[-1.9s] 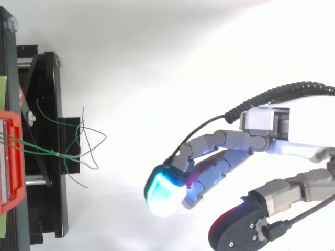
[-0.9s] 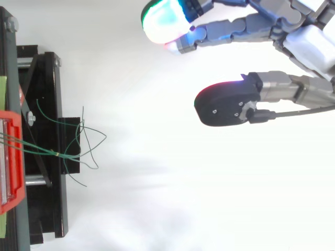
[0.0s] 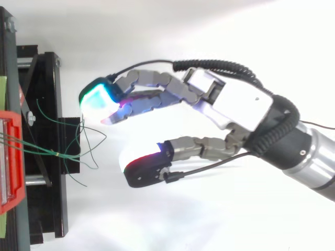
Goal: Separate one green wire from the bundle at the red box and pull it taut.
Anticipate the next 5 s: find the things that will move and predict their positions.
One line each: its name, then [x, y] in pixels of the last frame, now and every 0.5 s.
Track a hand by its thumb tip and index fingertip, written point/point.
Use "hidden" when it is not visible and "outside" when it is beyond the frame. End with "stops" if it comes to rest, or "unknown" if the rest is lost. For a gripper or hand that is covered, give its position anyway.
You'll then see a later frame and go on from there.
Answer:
green wire: [59, 149] [58, 151] [56, 157] [56, 157] [56, 156] [56, 156] [56, 158] [56, 161] [58, 166] [62, 173] [68, 179]
bundle of green wires: [58, 149] [56, 151] [53, 156] [52, 156] [53, 155] [53, 154] [52, 156] [51, 159] [54, 164] [59, 171] [64, 177]
five-fingered robot hand: [121, 165]/[93, 122] [95, 183]/[70, 146] [77, 200]/[51, 165] [74, 185]/[48, 156] [75, 162]/[49, 142] [74, 146]/[49, 130] [69, 155]/[44, 129] [64, 164]/[41, 130] [65, 170]/[42, 138] [67, 176]/[46, 146] [74, 180]/[58, 152]

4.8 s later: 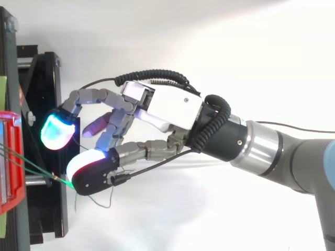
green wire: [65, 176] [72, 185] [78, 194] [58, 185] [54, 184] [55, 185] [63, 189] [59, 190] [60, 190] [60, 191] [62, 194]
bundle of green wires: [62, 174] [68, 183] [74, 192] [52, 180] [49, 179] [50, 181] [58, 186] [54, 187] [54, 186] [55, 188] [57, 191]
five-fingered robot hand: [69, 176]/[53, 149] [81, 185]/[66, 157] [94, 194]/[79, 164] [90, 189]/[67, 154] [89, 178]/[64, 145] [76, 171]/[52, 143] [72, 172]/[49, 145] [69, 171]/[48, 146] [75, 162]/[49, 135] [79, 166]/[50, 141] [82, 171]/[48, 147]

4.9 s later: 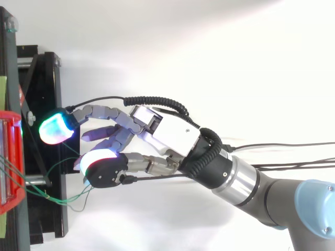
green wire: [62, 193] [64, 198] [70, 199] [78, 199] [82, 197] [85, 195] [84, 190] [85, 185] [88, 178] [88, 180] [88, 183]
bundle of green wires: [57, 190] [59, 195] [66, 196] [74, 197] [78, 197] [81, 195] [80, 190] [81, 185] [84, 179] [84, 181] [84, 183]
five-fingered robot hand: [82, 167]/[49, 143] [83, 183]/[46, 160] [80, 198]/[49, 172] [76, 212]/[53, 183] [72, 220]/[56, 192] [68, 225]/[57, 200] [60, 219]/[52, 203] [59, 210]/[55, 203] [69, 197]/[70, 195] [63, 204]/[62, 201] [62, 211]/[58, 204]

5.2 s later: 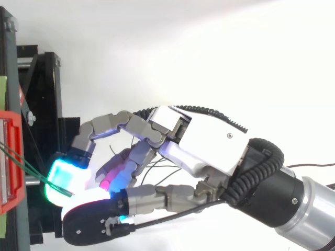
green wire: [88, 184] [86, 179] [83, 177] [83, 172] [84, 167] [85, 168] [86, 167] [86, 166] [86, 168] [86, 168] [86, 164]
bundle of green wires: [84, 184] [81, 179] [78, 177] [79, 173] [79, 169] stops
five-fingered robot hand: [62, 214]/[58, 204] [62, 207]/[60, 198] [62, 202]/[60, 196] [67, 196]/[64, 190] [72, 189]/[68, 184] [77, 189]/[73, 182] [80, 187]/[76, 180] [80, 181]/[80, 179] [82, 184]/[83, 179] [83, 184]/[84, 178] [83, 171]/[84, 175]

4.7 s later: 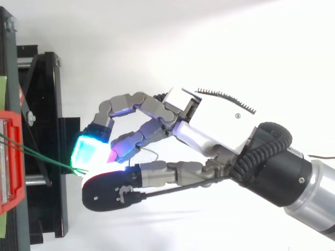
green wire: [86, 168] [86, 162] [86, 163] [86, 164] [86, 168] [87, 167] [90, 161] [89, 159] [89, 157] [88, 153] [90, 149]
bundle of green wires: [82, 168] [81, 170] [82, 170] [82, 171] [82, 173] [84, 175] [87, 176] [83, 179] [78, 181] [72, 180] [66, 175]
five-fingered robot hand: [83, 182]/[84, 177] [82, 164]/[83, 173] [83, 177]/[88, 177] [83, 183]/[90, 179] [86, 189]/[89, 179] [86, 184]/[88, 178] [84, 172]/[87, 177] [86, 179]/[88, 177] [88, 186]/[88, 177] [88, 188]/[86, 175] [89, 177]/[91, 172]

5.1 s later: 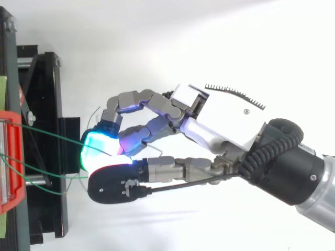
green wire: [91, 148] [90, 146] [91, 141] [92, 136] [92, 133] [92, 132] [92, 131] [94, 128] [93, 126] [94, 124] [95, 122]
bundle of green wires: [65, 174] [69, 172] [67, 169] [65, 167] [62, 165] [58, 163] [55, 164] [58, 162] [54, 166] stops
five-fingered robot hand: [89, 174]/[93, 172] [96, 189]/[92, 169] [95, 171]/[94, 164] [94, 154]/[96, 159] [96, 145]/[100, 155] [100, 147]/[106, 154] [104, 149]/[111, 152] [114, 145]/[119, 150] [112, 142]/[115, 150] [117, 138]/[117, 150] [122, 134]/[120, 149]

